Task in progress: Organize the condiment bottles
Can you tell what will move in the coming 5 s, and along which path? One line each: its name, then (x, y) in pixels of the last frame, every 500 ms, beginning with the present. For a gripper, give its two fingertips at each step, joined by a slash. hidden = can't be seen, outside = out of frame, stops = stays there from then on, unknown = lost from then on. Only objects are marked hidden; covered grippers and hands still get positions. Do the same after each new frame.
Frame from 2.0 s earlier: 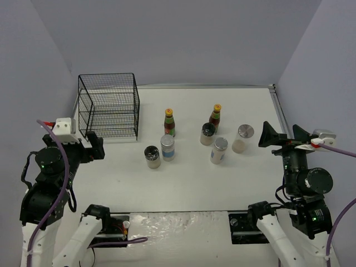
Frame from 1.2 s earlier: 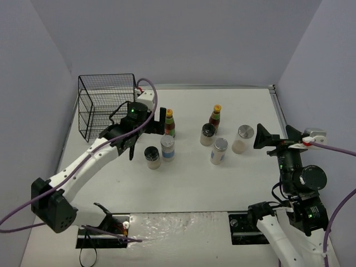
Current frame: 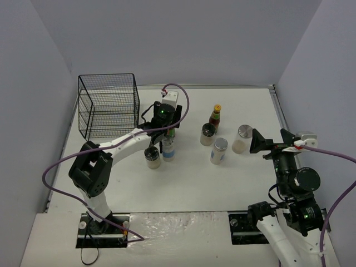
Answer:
green-label sauce bottle: (170, 123) (166, 118) (133, 68) (101, 71) (90, 76) (89, 81) (95, 90) (98, 97) stops
robot's left gripper: (166, 115)/(177, 117) (168, 113)/(173, 114) (135, 58)/(142, 58) (93, 52)/(99, 51) (76, 58)/(83, 57) (79, 65)/(84, 63) (90, 85)/(95, 83) (89, 86)/(102, 84) (85, 88)/(104, 84) (99, 109)/(120, 108) (99, 135)/(120, 134)
robot's right gripper: (255, 129)/(280, 128) (254, 130)/(279, 129) (252, 129)/(277, 128) (247, 128)/(271, 127) (244, 128)/(268, 126) (243, 128)/(267, 126) (242, 129)/(266, 126) (241, 129)/(264, 126) (233, 124)/(255, 122) (212, 115)/(231, 114) (209, 112)/(219, 111)

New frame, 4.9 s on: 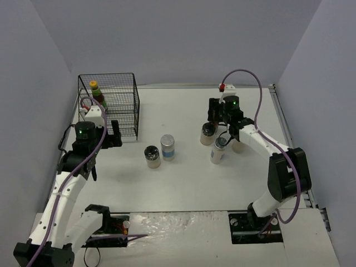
red-label sauce bottle: (215, 119) (206, 116) (163, 122) (162, 124) (161, 125) (161, 125) (161, 125) (158, 124) (125, 83) (111, 78) (106, 73)
robot's left gripper: (99, 136)/(120, 135) (97, 135)/(118, 133) (98, 135)/(119, 134) (102, 133)/(123, 133) (121, 126)/(140, 127) (150, 120)/(169, 124) (156, 117)/(168, 119) (159, 116)/(164, 117) (128, 64)/(136, 64) (103, 62)/(110, 62) (100, 58)/(107, 57)
robot's right gripper: (209, 112)/(220, 111) (203, 107)/(208, 106) (160, 116)/(165, 113) (152, 122)/(162, 112) (170, 116)/(187, 104) (207, 126)/(228, 120) (208, 136)/(228, 129) (207, 137)/(227, 130) stops

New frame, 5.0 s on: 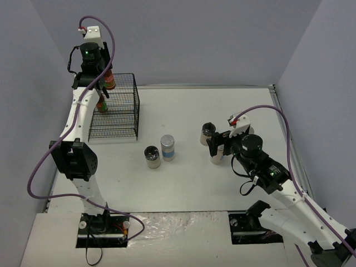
red-label sauce bottle: (106, 73) (115, 90) (118, 97) stops
blue-label spice jar: (167, 147) (167, 147) (167, 147) (167, 147) (167, 147) (167, 147) (167, 147) (169, 141) (159, 112) (108, 101) (86, 97)
robot's left gripper: (100, 58)/(107, 57) (110, 74)/(115, 74) (114, 86)/(120, 86) (107, 85)/(126, 83) (137, 103)/(158, 107) (158, 135)/(176, 142) (160, 138)/(176, 145) (165, 140)/(175, 144) (145, 95)/(157, 97) (87, 87)/(99, 85) (76, 90)/(87, 87)

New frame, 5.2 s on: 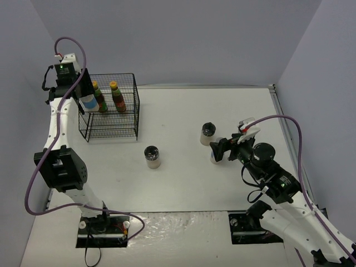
blue-label spice jar: (87, 98) (94, 107) (97, 110) stops
blue-label spice jar: (219, 151) (219, 151) (219, 151) (219, 151) (219, 150) (203, 147) (185, 141) (175, 136) (175, 136) (174, 136) (168, 125)
robot's left gripper: (80, 92)/(91, 89) (88, 102)/(98, 99) (91, 106)/(103, 103) (86, 106)/(104, 100) (94, 116)/(115, 113) (105, 134)/(125, 134) (112, 135)/(132, 136) (132, 125)/(151, 128) (160, 122)/(178, 128) (165, 128)/(181, 134) (166, 128)/(176, 132)
robot's right gripper: (210, 143)/(230, 135) (208, 143)/(227, 136) (208, 146)/(228, 144) (207, 151)/(226, 150) (211, 148)/(227, 148) (197, 144)/(207, 141) (169, 135)/(178, 130) (173, 134)/(190, 124) (211, 142)/(232, 138) (214, 143)/(235, 140) (214, 144)/(235, 141)

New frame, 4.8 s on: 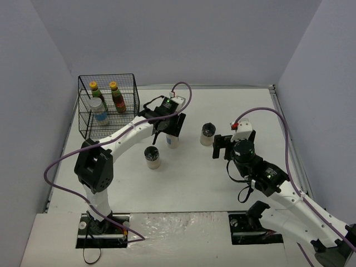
blue-label spice jar: (173, 135) (159, 105) (122, 93) (118, 96) (118, 103) (118, 108) stops
clear jar with steel lid: hidden hidden hidden hidden hidden hidden hidden (243, 139) (243, 139) (233, 140) (232, 140)
robot's left gripper: (169, 129)/(178, 132) (152, 104)/(163, 106) (115, 90)/(126, 89) (111, 92)/(123, 92) (112, 97)/(123, 96) (115, 106)/(126, 105) (112, 105)/(130, 103) (104, 110)/(125, 108) (103, 139)/(123, 138) (100, 139)/(121, 138) (100, 139)/(121, 138)
robot's right gripper: (214, 143)/(235, 140) (214, 144)/(235, 141) (214, 145)/(235, 141) (214, 145)/(235, 142) (213, 145)/(234, 142) (213, 146)/(234, 142) (213, 145)/(234, 142) (221, 141)/(243, 142) (241, 130)/(260, 137) (233, 123)/(252, 129) (231, 127)/(248, 133)

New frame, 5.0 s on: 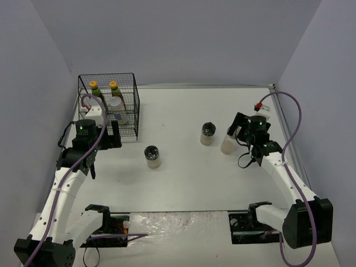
clear jar with steel lid: (233, 140) (231, 140) (228, 142) (218, 147) (209, 150) (185, 138) (175, 133) stops
robot's left gripper: (100, 139)/(121, 138) (100, 140)/(121, 139) (100, 140)/(121, 139) (100, 140)/(120, 139) (99, 140)/(120, 139) (99, 140)/(120, 139) (103, 139)/(123, 138) (139, 121)/(158, 124) (165, 122)/(183, 128) (169, 126)/(186, 133) (172, 128)/(183, 132)
robot's right gripper: (231, 128)/(248, 134) (230, 129)/(248, 134) (222, 128)/(241, 131) (227, 131)/(238, 133) (195, 147)/(207, 145) (168, 131)/(180, 127) (164, 131)/(180, 123) (198, 125)/(219, 119) (224, 136)/(246, 135) stops

